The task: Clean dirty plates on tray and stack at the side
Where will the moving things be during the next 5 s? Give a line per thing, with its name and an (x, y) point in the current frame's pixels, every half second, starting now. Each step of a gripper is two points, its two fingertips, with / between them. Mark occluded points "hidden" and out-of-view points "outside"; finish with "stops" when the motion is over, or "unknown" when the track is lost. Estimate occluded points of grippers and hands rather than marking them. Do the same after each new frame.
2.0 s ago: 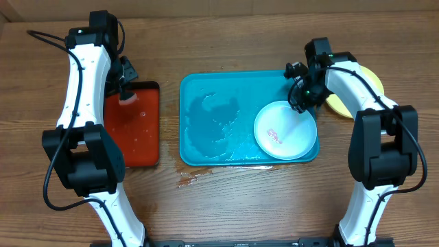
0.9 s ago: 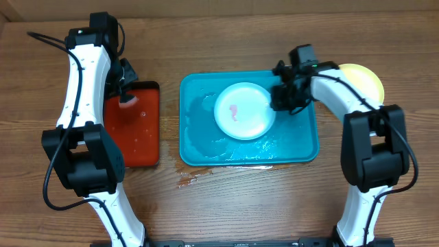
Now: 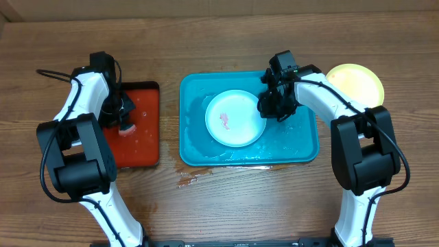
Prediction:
light blue plate: (236, 118) (232, 115) (233, 111) (233, 112) (233, 112) (233, 113) (234, 113) (233, 114) (238, 113) (242, 99) (239, 91)
green and pink sponge: (126, 128) (130, 115) (142, 103) (204, 95) (229, 110) (233, 115) (238, 115) (228, 115) (182, 92) (143, 105) (133, 118)
robot's left gripper: (122, 123)/(122, 123) (127, 112)/(127, 112) (142, 101)/(143, 101) (204, 94)/(204, 94) (232, 103)/(232, 103) (208, 109)/(209, 109) (236, 100)/(236, 100) (229, 112)/(229, 112) (185, 83)/(185, 83) (128, 100)/(128, 100) (127, 116)/(127, 116)
robot's right gripper: (264, 115)/(264, 115) (260, 111)/(260, 111) (261, 110)/(261, 110) (262, 111)/(262, 111) (262, 111)/(262, 111) (262, 113)/(262, 113) (262, 113)/(262, 113) (261, 114)/(261, 114) (267, 115)/(267, 115) (269, 88)/(269, 88) (260, 73)/(260, 72)

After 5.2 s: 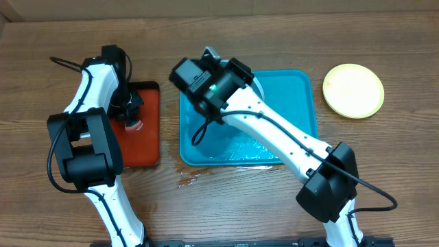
light blue plate: (237, 89) (232, 95) (250, 90) (313, 76) (364, 83) (355, 89) stops
robot's left gripper: (126, 119)/(132, 116) (114, 104)/(131, 96) (107, 105)/(137, 90) stops
robot's right gripper: (251, 70)/(251, 70) (237, 61)/(237, 60) (256, 64)/(256, 64) (358, 72)/(358, 72) (394, 102)/(394, 102) (375, 95)/(384, 101) (381, 81)/(409, 101) (339, 113)/(372, 124) (325, 125)/(357, 134) (309, 127)/(342, 120) (309, 142)/(342, 132)

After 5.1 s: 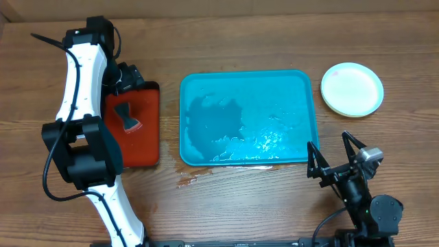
robot's left gripper: (108, 105)/(137, 90) (108, 105)/(137, 90) (108, 105)/(137, 90) (108, 105)/(137, 90) (97, 106)/(130, 97) (123, 73)/(161, 77) (128, 124)/(165, 130) (126, 144)/(161, 143) (123, 146)/(159, 144) stops
robot's right gripper: (310, 141)/(343, 132) (317, 137)/(352, 131) (318, 139)/(352, 137) stops

